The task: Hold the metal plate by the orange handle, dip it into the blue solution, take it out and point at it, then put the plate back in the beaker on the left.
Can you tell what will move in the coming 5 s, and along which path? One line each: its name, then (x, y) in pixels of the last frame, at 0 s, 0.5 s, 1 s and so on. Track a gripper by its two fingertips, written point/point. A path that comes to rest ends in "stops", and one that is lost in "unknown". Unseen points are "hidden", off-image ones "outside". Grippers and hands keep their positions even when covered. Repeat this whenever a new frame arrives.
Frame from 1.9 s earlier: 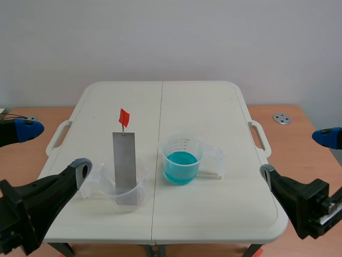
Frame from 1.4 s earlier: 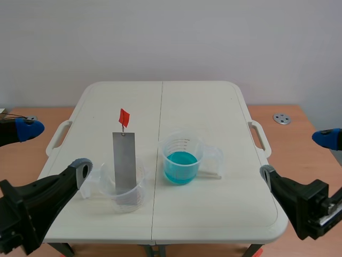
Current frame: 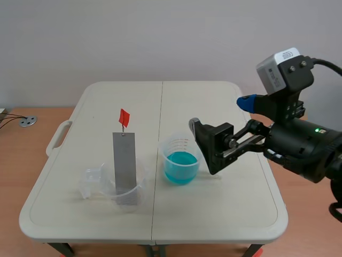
metal plate with orange handle: (125, 164) (125, 164) (125, 164) (125, 164) (125, 164) (125, 164) (120, 162) (115, 161) (111, 162) (107, 158) (102, 149)
robot's right gripper: (198, 122)/(241, 105) (160, 125)/(199, 107) (125, 127)/(163, 107) (111, 130)/(148, 108) (99, 131)/(138, 108) (109, 128)/(132, 114) (107, 131)/(121, 121) (111, 125)/(112, 124) (102, 131)/(103, 131) (108, 126)/(109, 125) (100, 116)/(100, 115)

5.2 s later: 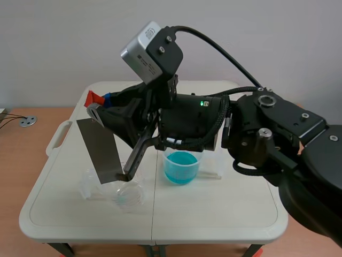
metal plate with orange handle: (100, 145) (112, 116) (154, 93) (175, 87) (178, 85) (181, 84) (183, 85) (184, 87) (188, 95) (186, 111) (183, 128)
robot's left gripper: outside outside outside (1, 181)/(1, 181) (93, 133)/(93, 133) (140, 124)/(140, 124) (157, 132)/(157, 132) (148, 138)/(148, 138) (47, 139)/(47, 139) outside outside
robot's right gripper: (97, 108)/(98, 107) (110, 74)/(111, 73) (164, 44)/(165, 43) (193, 35)/(193, 34) (193, 36)/(194, 35) (193, 36)/(194, 35) (193, 37)/(194, 36) (193, 41)/(194, 40) (197, 50)/(198, 49) (194, 80)/(195, 80) (189, 103)/(190, 102)

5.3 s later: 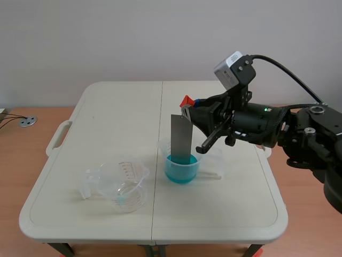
metal plate with orange handle: (182, 138) (181, 138) (181, 139) (181, 139) (181, 138) (180, 134) (180, 123) (180, 107) (186, 90) (187, 86) (186, 86)
robot's left gripper: outside outside outside outside outside outside outside outside outside (66, 138)/(66, 138) (135, 133)/(135, 133)
robot's right gripper: (188, 109)/(189, 108) (188, 109)/(189, 108) (186, 109)/(187, 109) (186, 110)/(187, 109) (186, 110)/(187, 109) (186, 108)/(186, 107) (191, 91)/(191, 90) (186, 70)/(187, 70) (193, 45)/(194, 44) stops

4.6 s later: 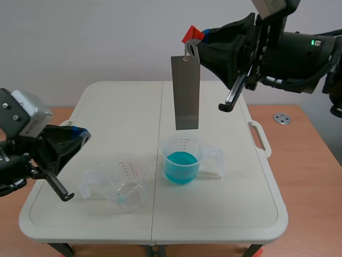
metal plate with orange handle: (186, 86) (185, 86) (185, 86) (185, 86) (185, 86) (174, 84) (146, 95) (107, 115) (97, 137) (98, 154) (119, 160)
robot's left gripper: (87, 136)/(87, 136) (138, 137)/(138, 137) (150, 131)/(150, 131) (155, 131)/(155, 131) (80, 124)/(80, 124) outside outside outside outside outside outside
robot's right gripper: (194, 43)/(195, 42) (194, 43)/(195, 42) (194, 43)/(195, 42) (194, 43)/(195, 42) (194, 43)/(195, 42) (182, 40)/(182, 39) (148, 52)/(149, 51) (101, 70)/(102, 69) (86, 98)/(87, 96) (86, 121)/(87, 120) (115, 124)/(116, 123)

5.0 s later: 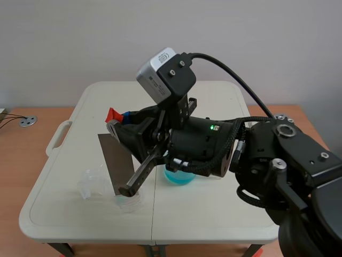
metal plate with orange handle: (119, 160) (119, 161) (122, 170) (119, 170) (113, 164) stops
robot's left gripper: outside outside outside outside outside outside outside outside outside/(35, 141) (30, 103)/(72, 133) (33, 111)/(74, 140)
robot's right gripper: (115, 124)/(116, 123) (115, 119)/(116, 118) (124, 142)/(125, 141) (124, 144)/(126, 142) (135, 135)/(138, 134) (137, 134)/(165, 121) (166, 143)/(198, 124) (215, 154)/(249, 129) (256, 186)/(294, 159) (257, 187)/(295, 159) (257, 189)/(295, 160)

